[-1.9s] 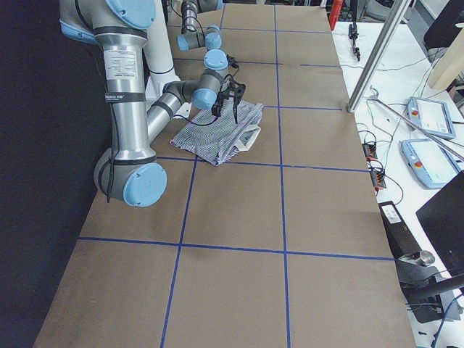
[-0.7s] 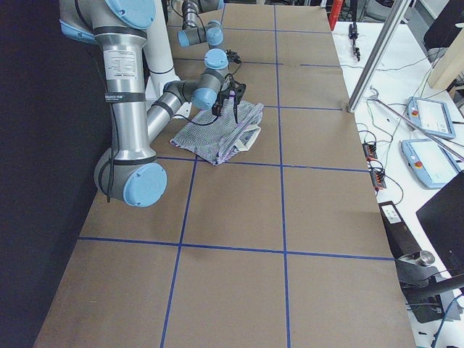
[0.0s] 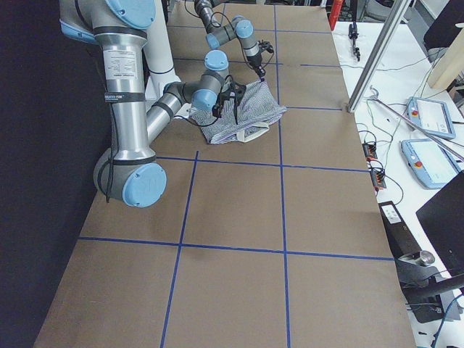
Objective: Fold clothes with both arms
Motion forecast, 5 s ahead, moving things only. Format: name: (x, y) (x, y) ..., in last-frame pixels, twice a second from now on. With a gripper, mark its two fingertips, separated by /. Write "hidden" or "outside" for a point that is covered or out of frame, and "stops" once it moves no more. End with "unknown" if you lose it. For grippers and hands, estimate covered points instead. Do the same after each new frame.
striped shirt with white collar: (239, 114) (248, 112) (257, 109) (262, 108) stops
robot's left gripper: (263, 81)/(263, 82) (290, 83)/(291, 84) (300, 87)/(301, 88) (305, 78)/(308, 85) (287, 60)/(290, 66) (267, 49)/(269, 55) (264, 49)/(266, 55) stops
robot's right gripper: (227, 101)/(220, 117) (229, 105)/(222, 120) (232, 105)/(224, 121) (235, 103)/(229, 119) (234, 106)/(231, 120) (231, 107)/(230, 118) (229, 112)/(230, 121) (226, 114)/(227, 123) (225, 117)/(227, 126) (226, 124)/(227, 133) (235, 113)/(238, 123)

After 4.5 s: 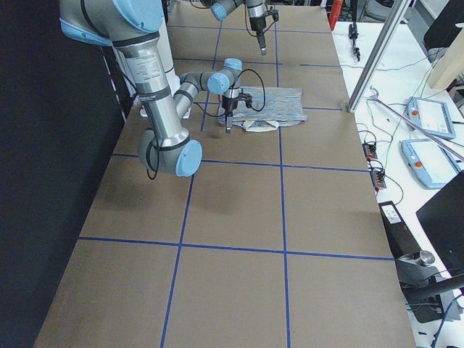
robot's right gripper: (227, 124)/(228, 133) (236, 112)/(238, 121) (233, 110)/(237, 119) (230, 115)/(234, 123) (230, 117)/(234, 126) (231, 121)/(234, 129) (233, 128)/(237, 137) (241, 118)/(246, 127) (241, 113)/(246, 121) (239, 117)/(243, 125) (240, 123)/(245, 131)

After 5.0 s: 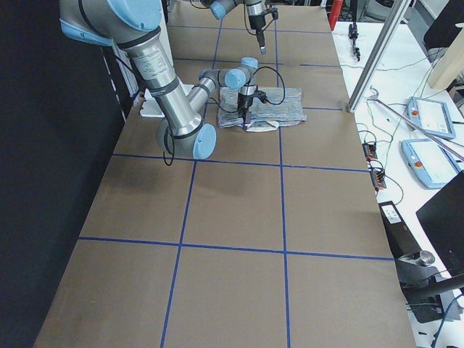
robot's left gripper: (262, 49)/(264, 55) (262, 50)/(263, 55) (262, 49)/(263, 55) (262, 49)/(264, 54) (263, 49)/(264, 54) (263, 49)/(265, 54) (263, 49)/(265, 54) (263, 48)/(264, 54) (260, 50)/(262, 55) (241, 74)/(246, 80) (221, 89)/(227, 96)
robot's right gripper: (240, 123)/(245, 130) (247, 133)/(252, 142) (254, 127)/(260, 136) (269, 116)/(275, 125) (273, 118)/(279, 126) (273, 122)/(279, 130) (277, 127)/(284, 135) (295, 138)/(306, 146) (297, 123)/(306, 132) (283, 113)/(290, 125) (271, 109)/(276, 123)

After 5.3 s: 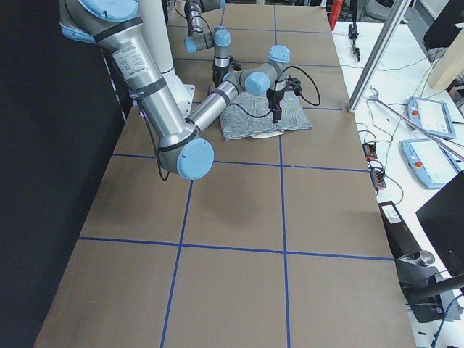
robot's left gripper: (217, 92)/(224, 99) (216, 93)/(223, 100) (215, 95)/(221, 102) (217, 99)/(218, 100) (218, 98)/(219, 98) (219, 93)/(219, 93) (218, 88)/(218, 89) stops
robot's right gripper: (270, 109)/(275, 123) (270, 109)/(275, 123) (270, 110)/(275, 123) (270, 110)/(275, 123) (270, 110)/(274, 124) (258, 102)/(254, 115) (239, 97)/(230, 108) (226, 101)/(214, 110) (224, 109)/(211, 117) (226, 112)/(213, 119) (229, 112)/(216, 119)

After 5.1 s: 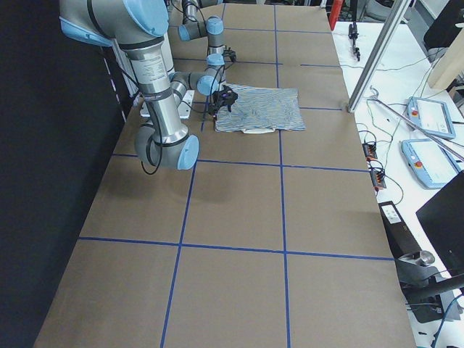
striped shirt with white collar: (260, 110) (260, 110) (260, 110) (260, 110) (260, 110) (259, 110) (254, 108) (249, 107) (245, 105) (248, 105) (252, 105)
robot's left gripper: (218, 88)/(218, 88) (218, 88)/(218, 88) (218, 88)/(218, 88) (217, 88)/(217, 88) (217, 88)/(217, 88) (217, 88)/(217, 88) (216, 85)/(217, 85) (205, 77)/(205, 77) (208, 76)/(208, 76) (219, 82)/(219, 82) (241, 77)/(241, 77)
robot's right gripper: (229, 112)/(216, 119) (228, 115)/(215, 122) (227, 116)/(214, 123) (225, 118)/(215, 123) (224, 118)/(217, 121) (223, 118)/(222, 118) (221, 111)/(220, 111) (209, 102)/(208, 102) (212, 101)/(211, 101) (223, 103)/(222, 104) (245, 101)/(244, 101)

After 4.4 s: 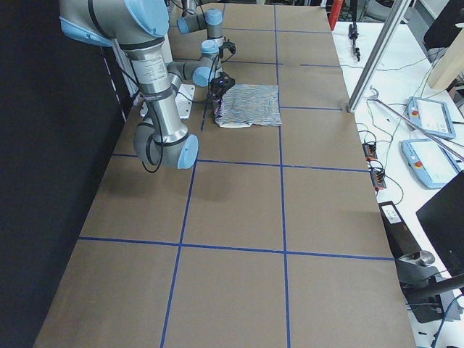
striped shirt with white collar: (247, 105) (251, 105) (256, 106) (260, 106) stops
robot's left gripper: (218, 81)/(218, 81) (233, 79)/(233, 79) (276, 73)/(278, 74) (283, 67)/(291, 70) (272, 79)/(279, 84) (272, 86)/(274, 88) stops
robot's right gripper: (221, 103)/(220, 103) (237, 102)/(236, 102) (282, 104)/(280, 107) (304, 106)/(296, 117) (312, 107)/(302, 120) (315, 110)/(305, 124) (316, 111)/(306, 125) (315, 113)/(306, 127) stops

